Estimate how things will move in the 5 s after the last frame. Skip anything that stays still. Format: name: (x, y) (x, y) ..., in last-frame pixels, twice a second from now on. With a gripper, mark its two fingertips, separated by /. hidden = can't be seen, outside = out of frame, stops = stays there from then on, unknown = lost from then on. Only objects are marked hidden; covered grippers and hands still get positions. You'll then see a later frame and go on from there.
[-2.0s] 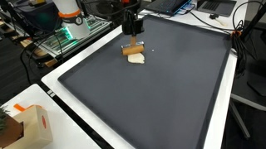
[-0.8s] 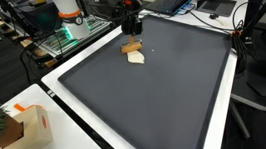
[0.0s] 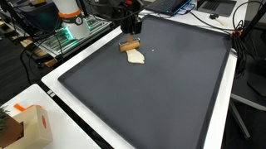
wooden dough roller: (130, 43) (129, 42) (130, 43) (132, 45) (133, 48) (134, 50) (133, 51) (131, 53) (128, 52) (126, 45) (125, 36)
black robot gripper: (131, 34)/(130, 32) (131, 34)/(129, 31) (132, 34)/(130, 32) (133, 35)/(132, 33) (134, 36)/(133, 34) (134, 38)/(133, 36) (133, 39)/(132, 36) (131, 40)/(131, 37) (126, 38)/(127, 36) (123, 31)/(124, 28) (121, 21)/(123, 19)

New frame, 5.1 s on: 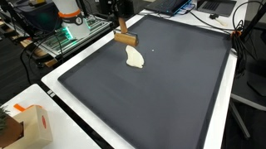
wooden dough roller: (125, 34) (129, 23) (134, 18) (137, 18) (139, 21) (141, 25) (142, 27) (142, 30) (143, 32) (143, 33) (140, 34)
black robot gripper: (120, 18)/(122, 16) (123, 8)/(125, 6) (127, 4)/(130, 2) (129, 7)/(132, 5) (132, 13)/(135, 11) (134, 18)/(137, 16) (135, 22)/(138, 20) (136, 25)/(139, 23) (136, 27)/(139, 25) (136, 28)/(140, 26) (133, 28)/(138, 26)

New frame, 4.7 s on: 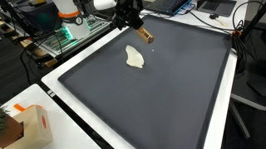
wooden dough roller: (143, 33) (138, 34) (132, 32) (121, 34) (108, 38) (103, 46) (107, 47) (110, 48) (114, 49) (116, 49) (119, 49)
black robot gripper: (136, 28)/(140, 26) (131, 27)/(136, 25) (127, 20)/(132, 19) (118, 17)/(123, 18) (108, 20)/(113, 22) (104, 30)/(110, 32) (109, 32)/(114, 34) (113, 33)/(119, 35) (118, 34)/(123, 37) (121, 35)/(126, 37) (124, 35)/(129, 38)

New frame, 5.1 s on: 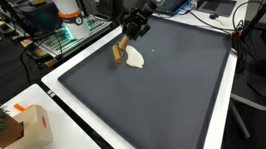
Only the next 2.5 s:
wooden dough roller: (120, 49) (121, 49) (123, 49) (131, 49) (135, 42) (138, 32)
black robot gripper: (125, 35)/(130, 38) (126, 35)/(130, 38) (128, 34)/(132, 37) (136, 33)/(139, 33) (138, 25)/(141, 23) (139, 14)/(140, 12)

